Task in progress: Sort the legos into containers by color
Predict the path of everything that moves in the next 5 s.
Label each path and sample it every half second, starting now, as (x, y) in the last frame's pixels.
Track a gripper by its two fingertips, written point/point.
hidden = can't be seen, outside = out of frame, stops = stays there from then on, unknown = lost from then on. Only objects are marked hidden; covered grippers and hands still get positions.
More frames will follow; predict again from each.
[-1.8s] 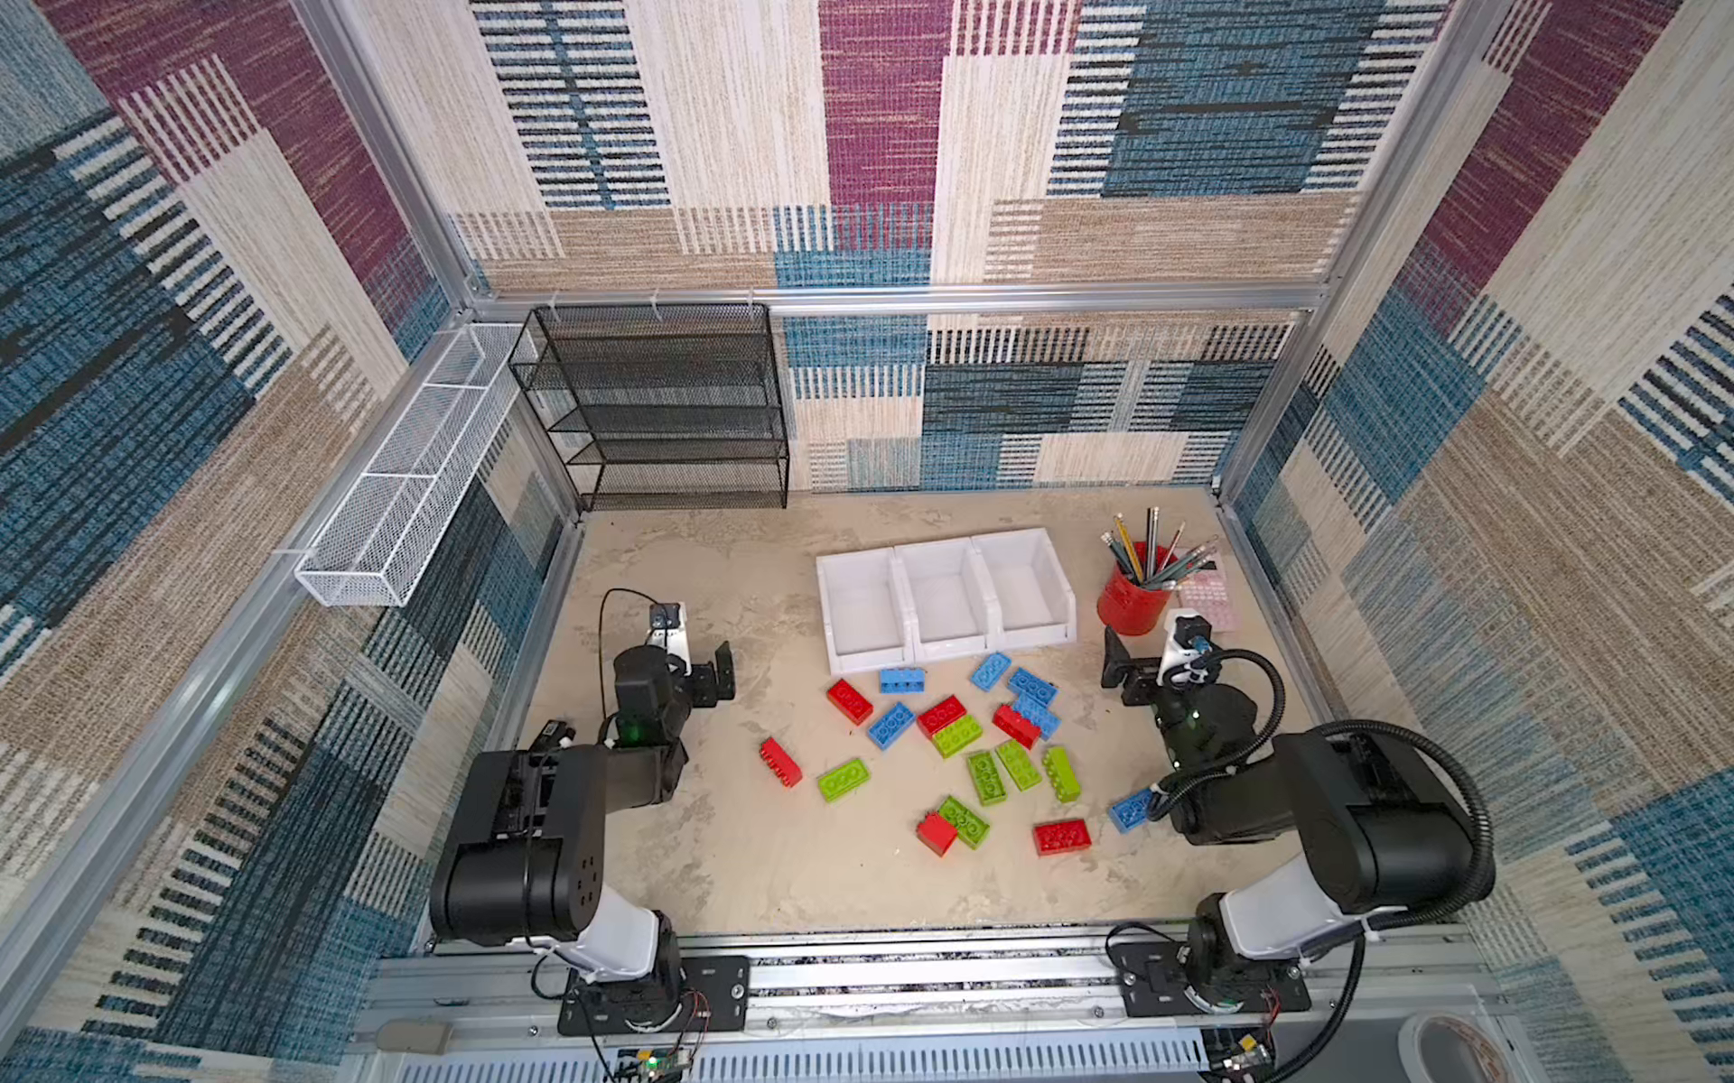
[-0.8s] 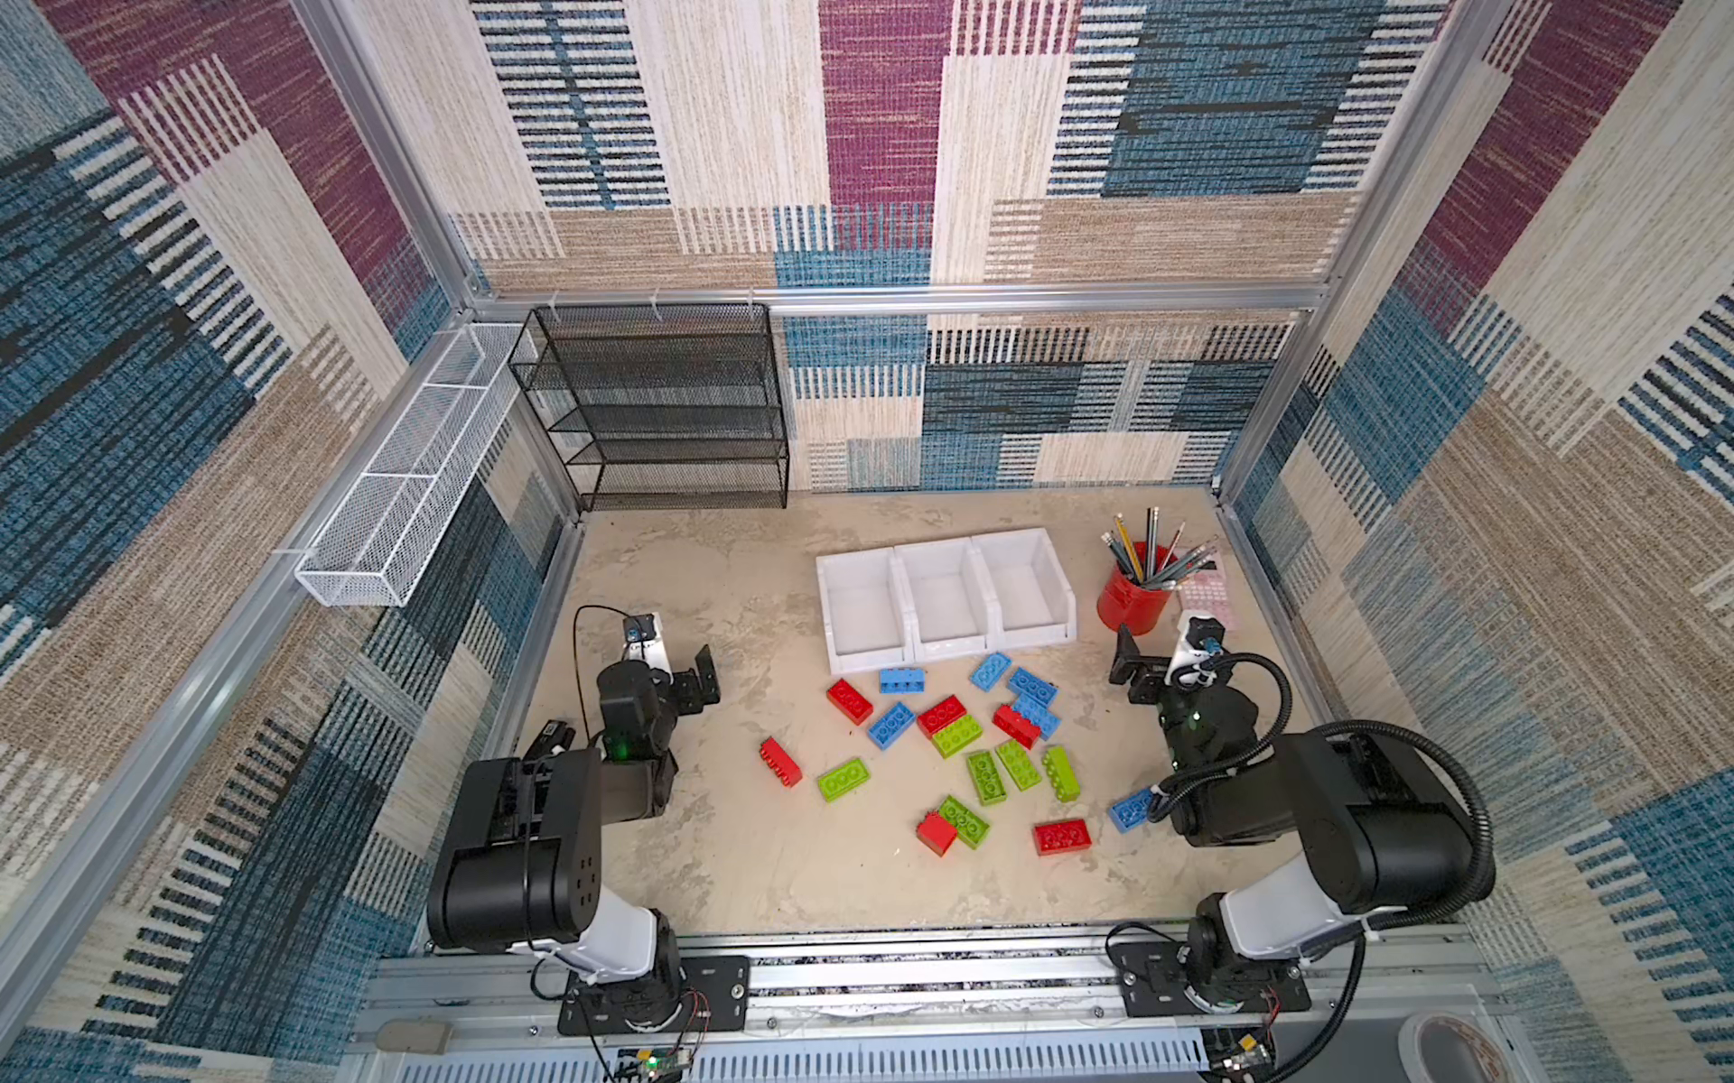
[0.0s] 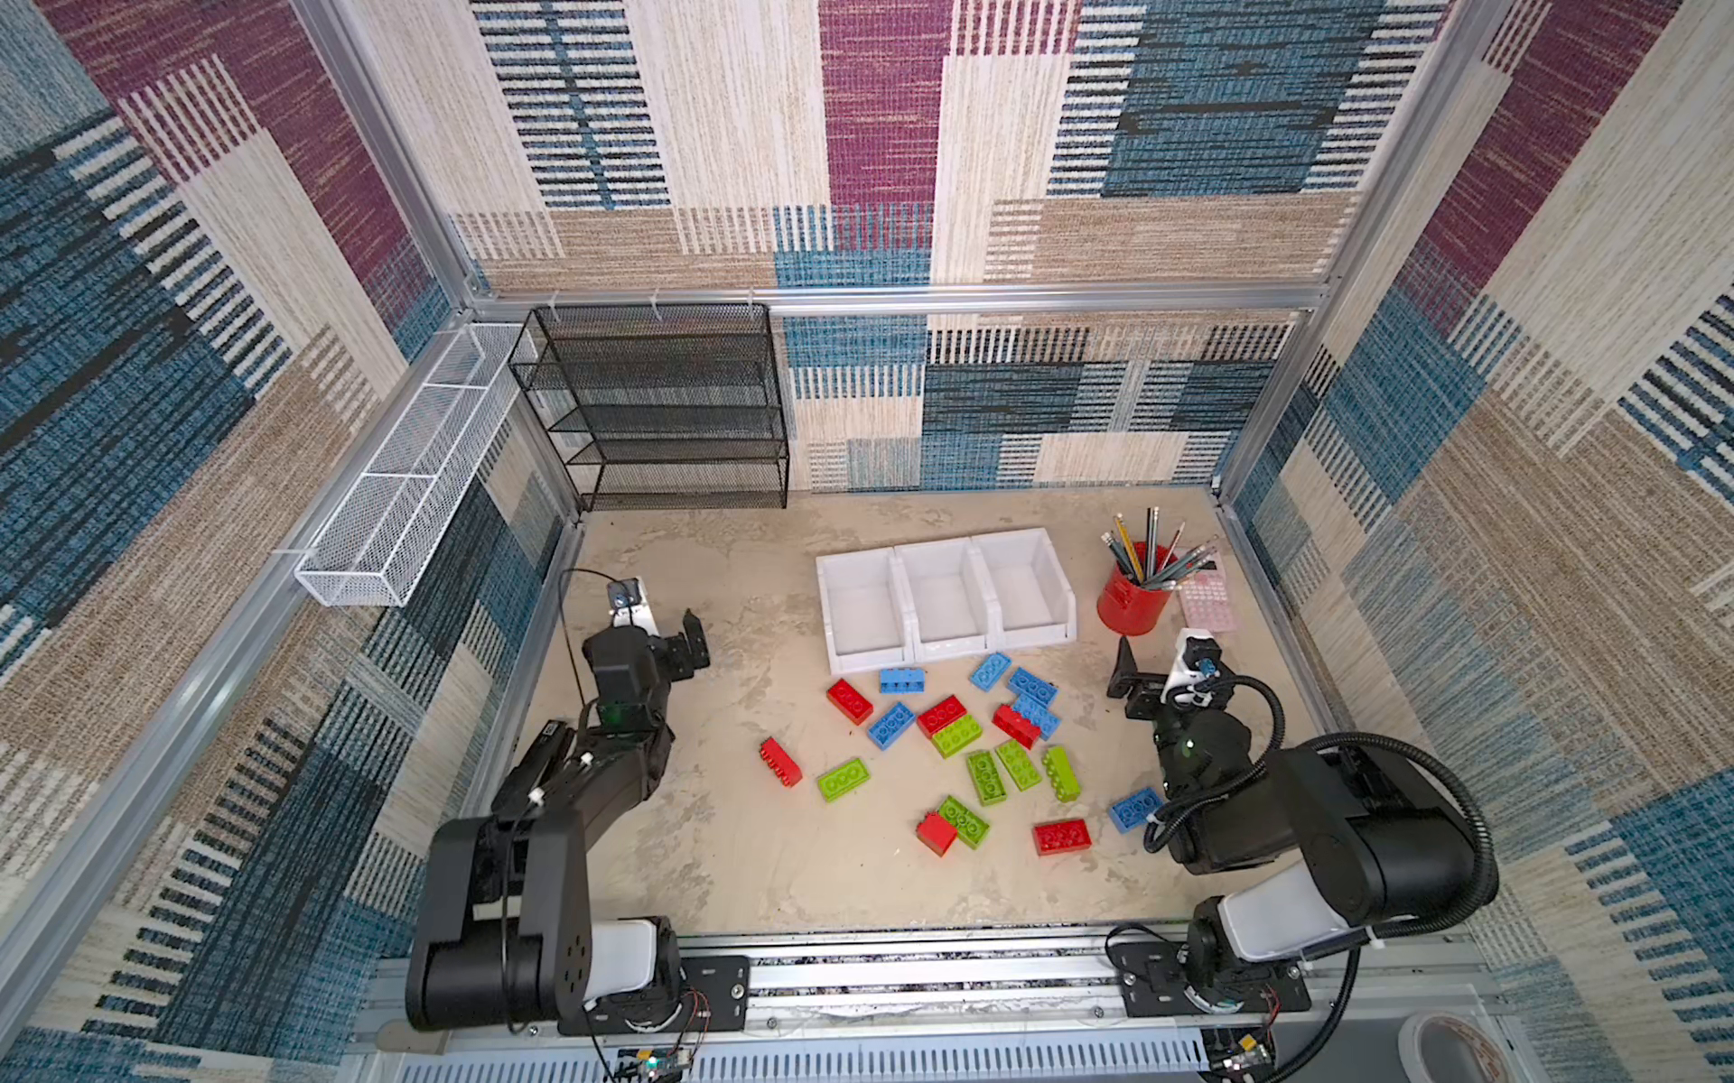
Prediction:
red lego brick: (1013, 723) (1013, 723) (1013, 723) (1012, 723) (1008, 723) (1003, 721) (999, 717) (994, 712) (1012, 640) (1028, 585) (1036, 601)
left gripper: (620, 612)/(691, 609) (582, 588)/(672, 582) (676, 649)/(747, 644) (753, 698)/(809, 693) (765, 697)/(820, 691) (772, 696)/(827, 690) (772, 696)/(828, 690) (772, 696)/(829, 690) (771, 694)/(826, 689) (768, 690)/(822, 684) (760, 675)/(817, 667)
right gripper: (1122, 639)/(1187, 639) (1132, 552)/(1214, 552) (1057, 643)/(1114, 631) (997, 717)/(1034, 695) (999, 731)/(1030, 706) (998, 737)/(1024, 710) (992, 733)/(1016, 706) (986, 728)/(1008, 701) (1004, 653)/(1023, 628) (1018, 591)/(1035, 566) (1014, 579)/(1037, 555)

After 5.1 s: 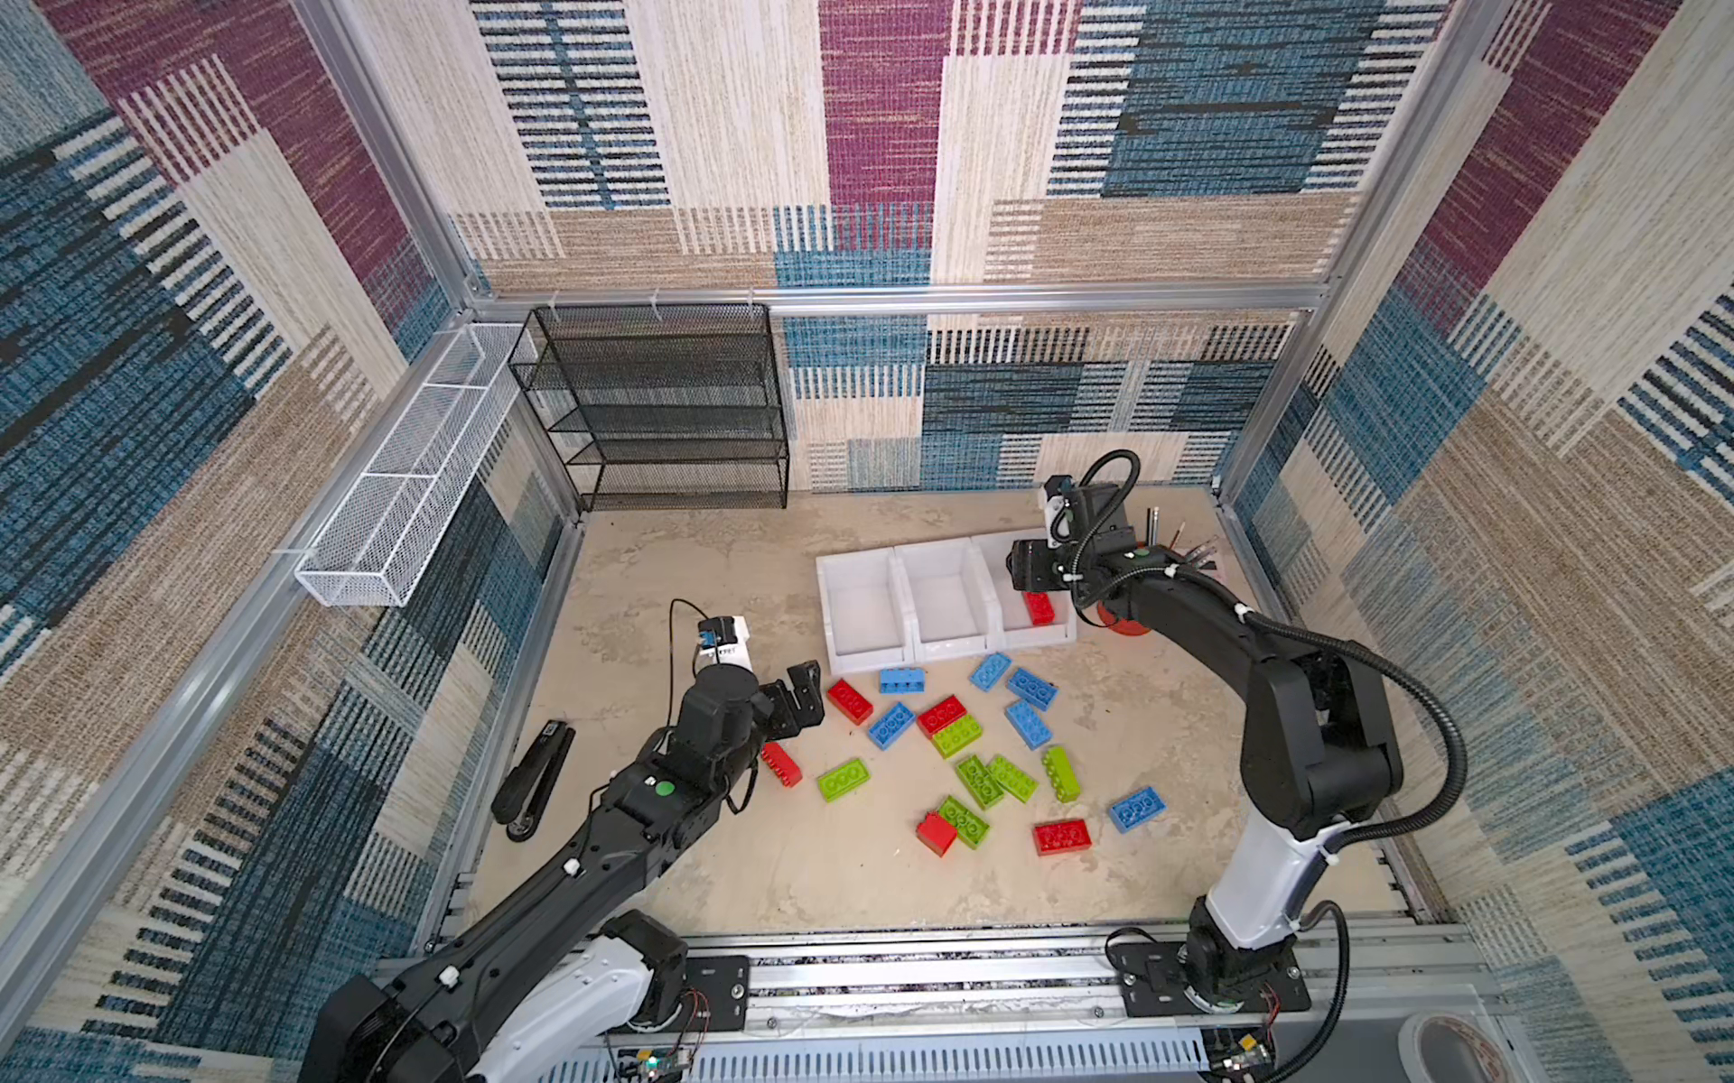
red lego brick: (780, 761) (780, 761) (780, 761) (780, 761) (786, 755) (803, 732) (853, 681) (933, 623) (1003, 576) (1024, 579) (1011, 612)
left gripper: (759, 671)/(816, 663) (752, 712)/(807, 708) (755, 764)/(809, 748) (752, 785)/(821, 753) (764, 776)/(814, 751) (788, 749)/(819, 732) (839, 697)/(869, 680) (919, 633)/(948, 620) (988, 581)/(1016, 569) (1008, 575)/(1039, 557) (994, 573)/(1027, 551)
right gripper: (1013, 577)/(1038, 552) (1029, 583)/(1047, 613) (1034, 635)/(1053, 680) (1029, 649)/(1047, 695) (1024, 650)/(1043, 697) (1020, 650)/(1039, 700) stops

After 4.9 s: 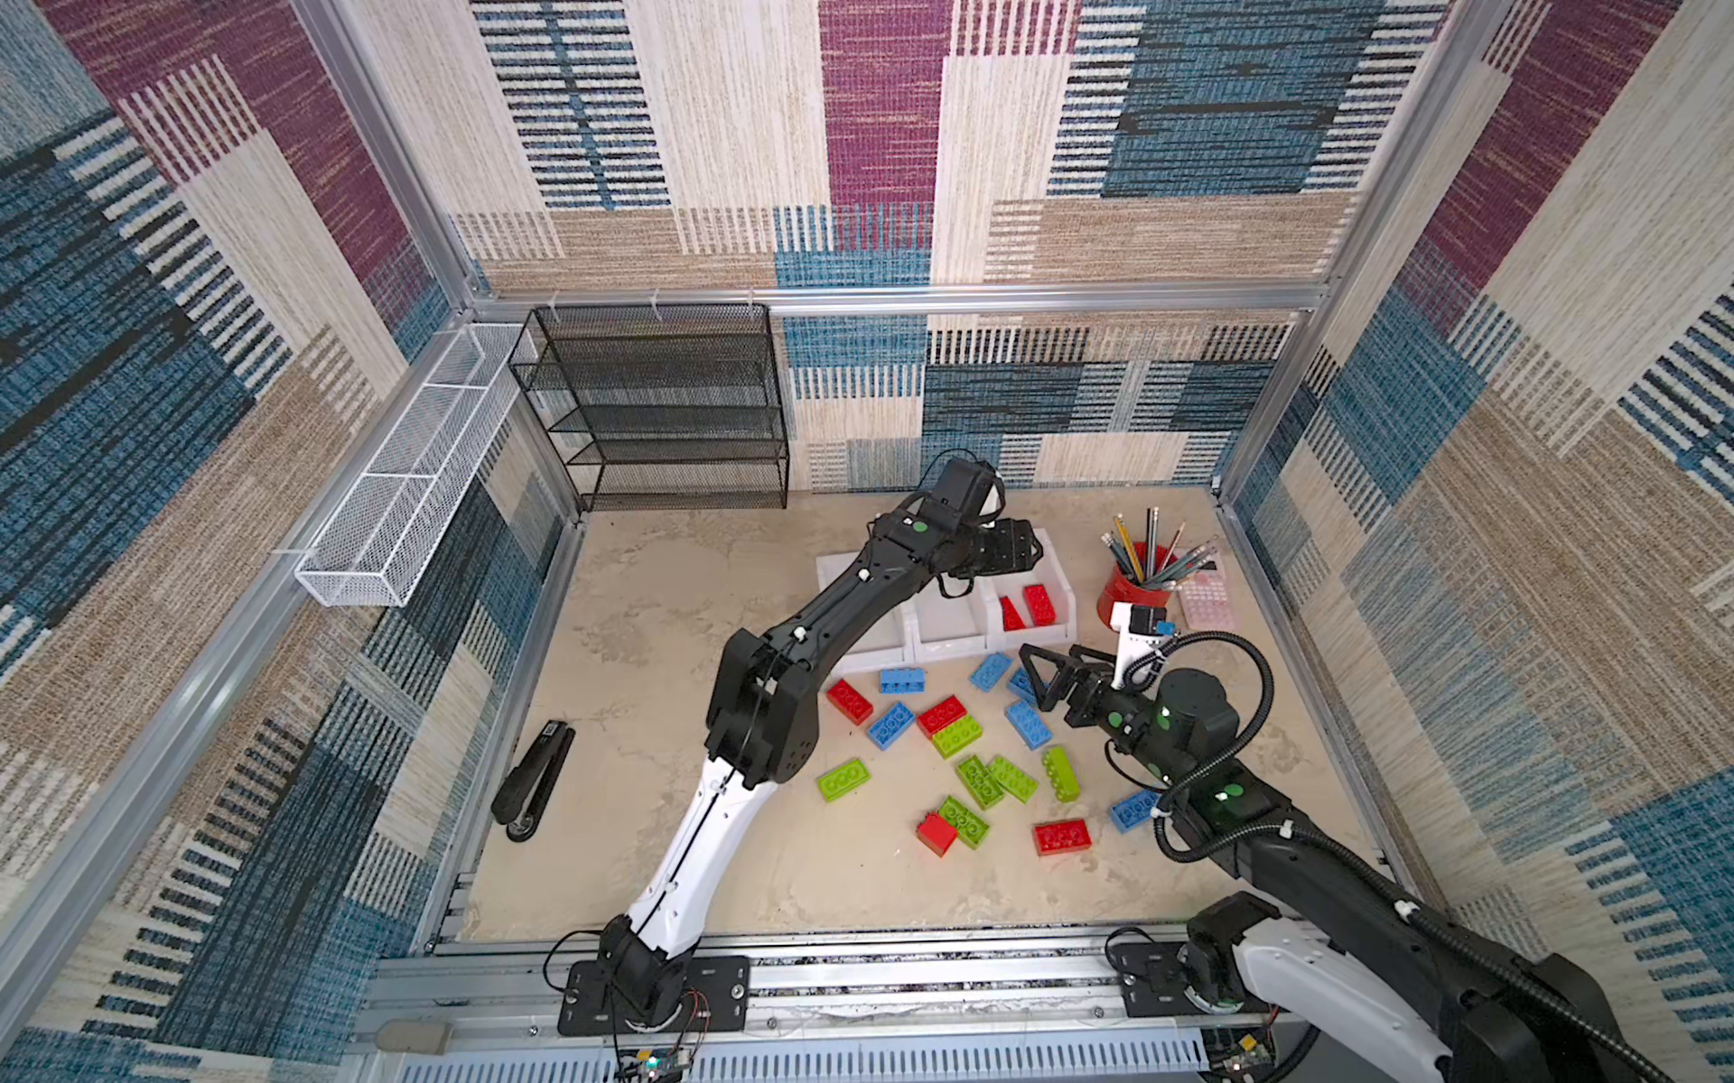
red lego brick: (940, 715) (940, 715) hidden hidden hidden hidden hidden (1013, 569) (1014, 573) (1016, 579) hidden
left gripper: (1011, 566)/(1043, 544) (927, 604)/(962, 577) (876, 642)/(917, 621) (826, 680)/(872, 665) (775, 717)/(826, 709) (777, 717)/(829, 708) (779, 717)/(831, 707) (780, 717)/(832, 707) (786, 715)/(836, 705) (797, 712)/(843, 701) (819, 721)/(862, 701)
right gripper: (1021, 647)/(1040, 704) (970, 682)/(986, 720) (954, 690)/(971, 726) (937, 697)/(955, 731) (921, 704)/(940, 736) (949, 640)/(963, 673) (978, 575)/(985, 610) (995, 550)/(1001, 583) (995, 546)/(1001, 579) (986, 539)/(994, 574) (963, 620)/(979, 667)

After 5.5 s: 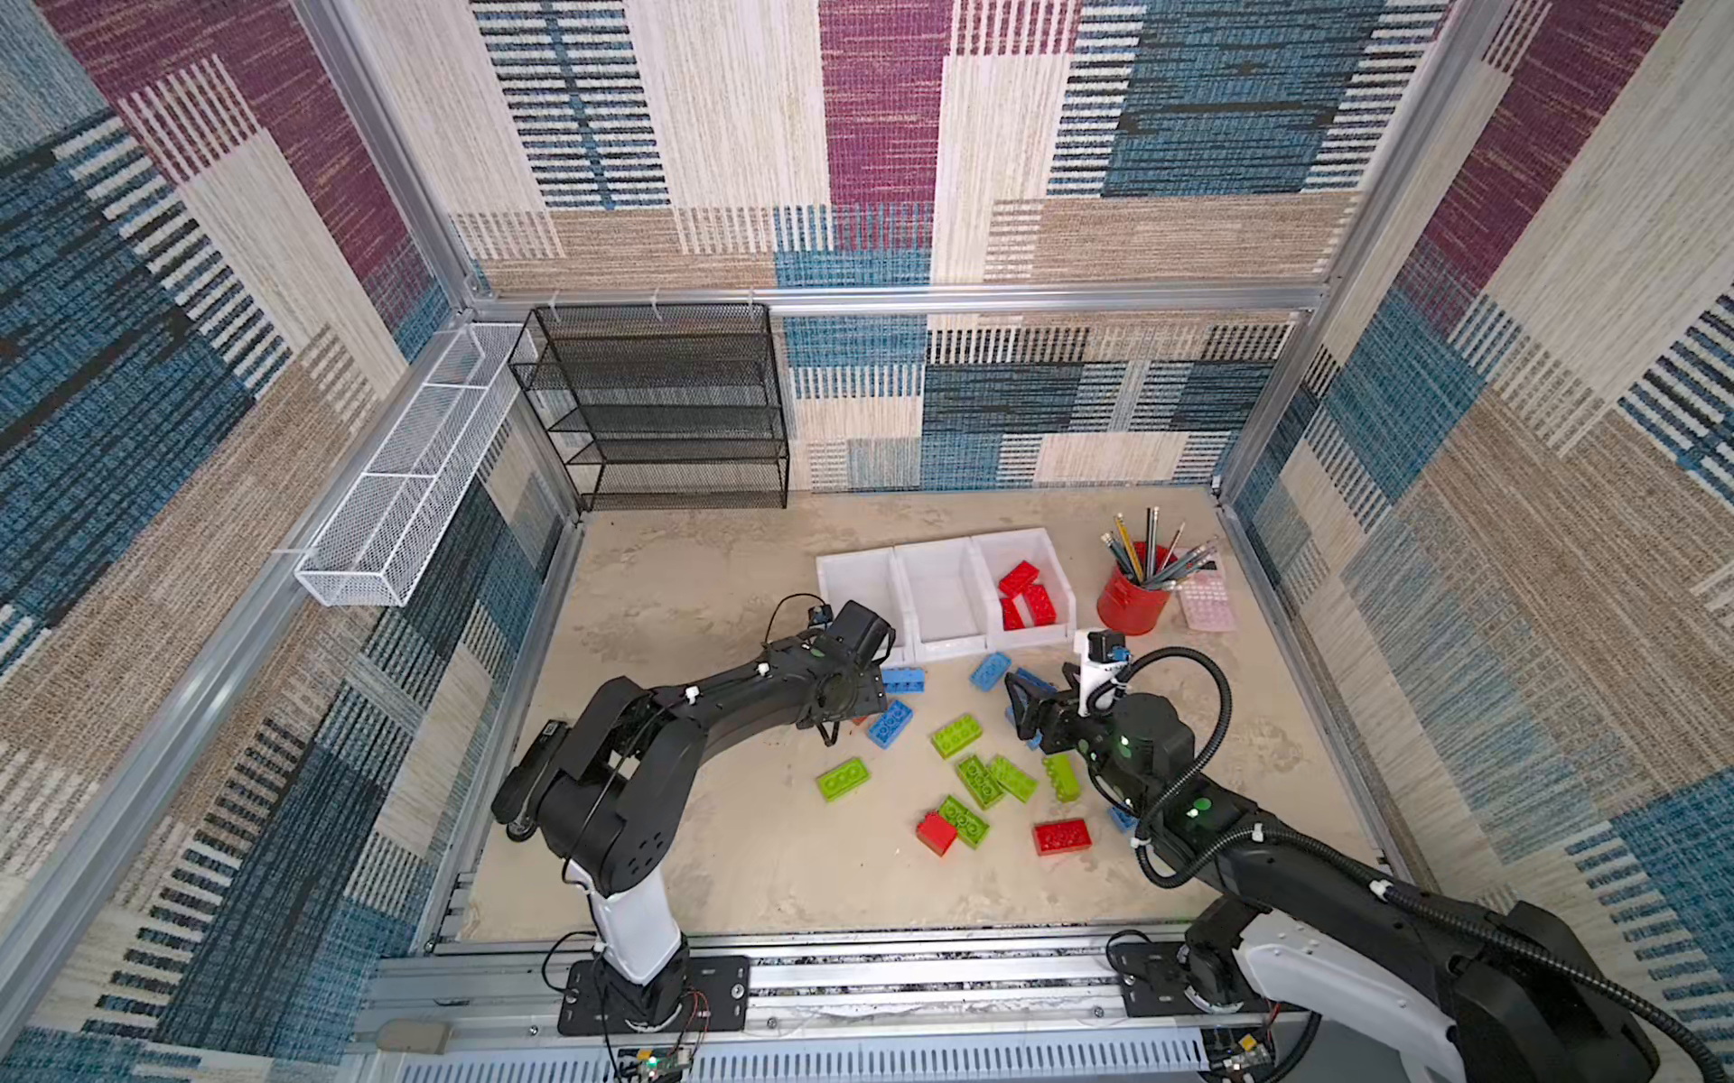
red lego brick: (848, 701) (847, 706) (844, 708) (872, 682) (934, 629) (995, 579) (1013, 582) stops
left gripper: (829, 736)/(878, 701) (835, 727)/(867, 704) (832, 724)/(860, 705) (858, 697)/(887, 678) (920, 640)/(948, 623) (981, 586)/(1009, 569) (1000, 573)/(1034, 552) (999, 565)/(1033, 543) (965, 580)/(994, 555) (924, 645)/(951, 615) (883, 709)/(908, 676)
right gripper: (1008, 677)/(1024, 734) (1005, 678)/(1024, 739) (1003, 681)/(1023, 743) (1007, 679)/(1035, 726) (1023, 672)/(1063, 687) (1038, 666)/(1089, 650) (1028, 661)/(1081, 646) (1012, 670)/(1059, 673) (995, 722)/(1022, 769) (1007, 760)/(1024, 810) (1020, 797)/(1026, 850)

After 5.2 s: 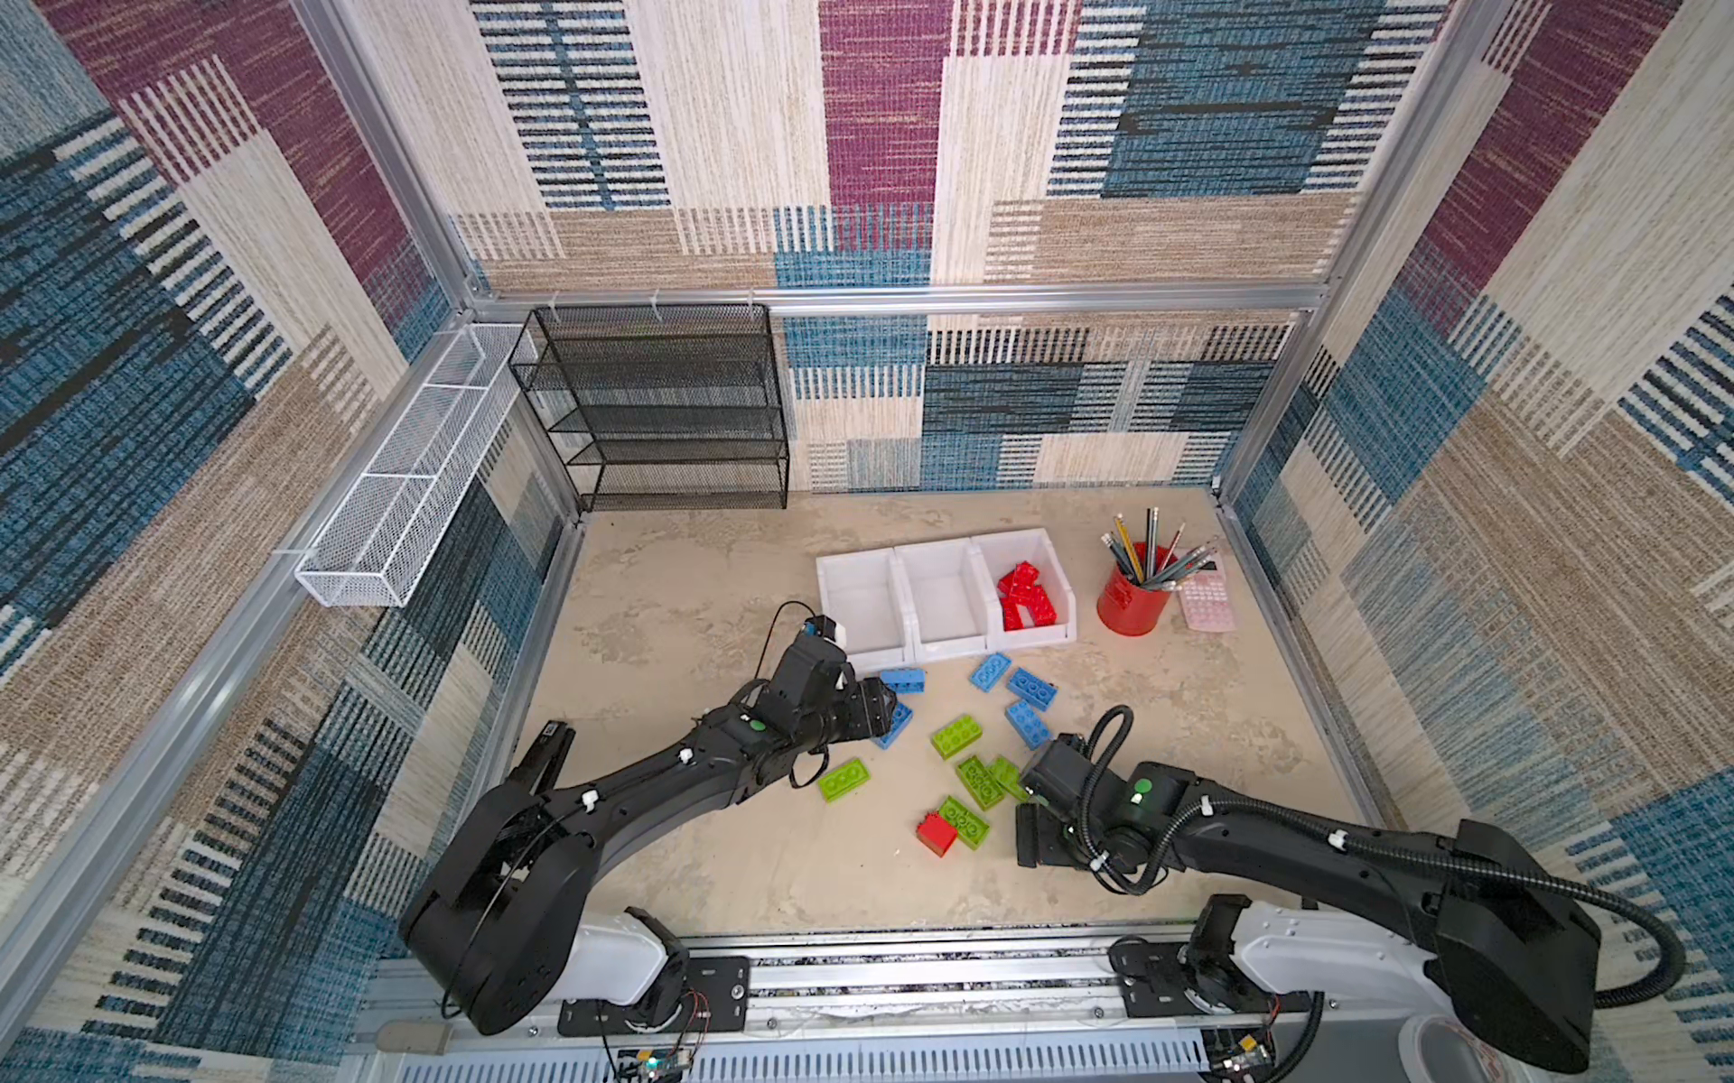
left gripper: (870, 731)/(894, 696) (870, 731)/(894, 696) (870, 734)/(891, 699) (865, 737)/(888, 701) (844, 752)/(872, 715) (828, 764)/(860, 726) (835, 764)/(864, 726) (837, 764)/(867, 726) (851, 769)/(881, 728) (897, 823)/(924, 780) (921, 864)/(954, 820)
right gripper: (1024, 810)/(1027, 864) (1014, 810)/(1016, 862) (1016, 815)/(1019, 853) (1014, 785)/(1016, 823) (1001, 663)/(1004, 700) (993, 560)/(995, 595) (996, 535)/(999, 569) (993, 535)/(998, 573) (986, 555)/(1005, 593) (1008, 623)/(1032, 666) (1019, 642)/(1038, 685)

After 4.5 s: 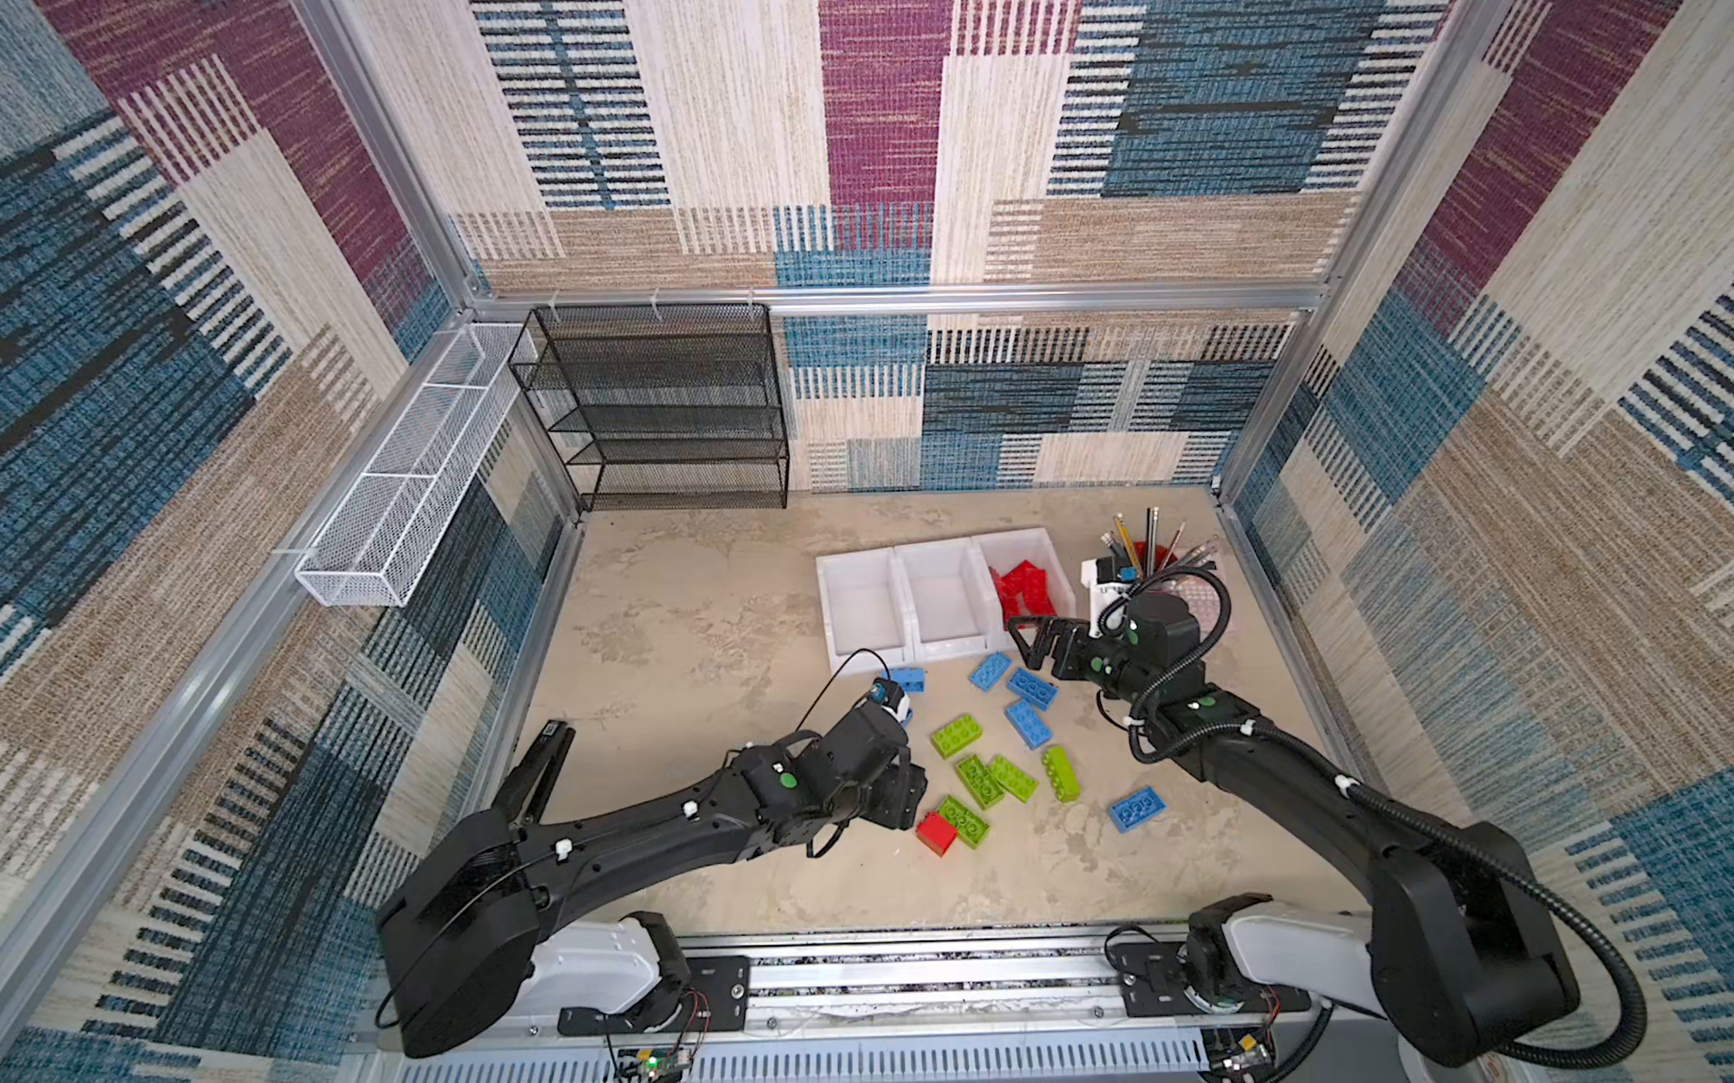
small red lego brick: (935, 831) (935, 831) hidden hidden hidden hidden hidden (1021, 596) stops
left gripper: (897, 823)/(924, 780) (921, 864)/(954, 820) (929, 862)/(958, 822) (935, 838)/(962, 802) (944, 782)/(969, 749) (960, 719)/(984, 689) (1000, 641)/(1021, 611) (1009, 613)/(1031, 583) (1004, 609)/(1026, 579) (982, 623)/(1005, 590) (959, 636)/(984, 601)
right gripper: (1008, 623)/(1032, 666) (1019, 642)/(1038, 685) (1027, 634)/(1044, 681) (1030, 631)/(1047, 681) (1031, 633)/(1049, 683) (1033, 638)/(1053, 690) (1040, 657)/(1062, 712) (1047, 663)/(1067, 722) (1042, 671)/(1062, 729) (1025, 685)/(1047, 737) (1008, 699)/(1032, 745)

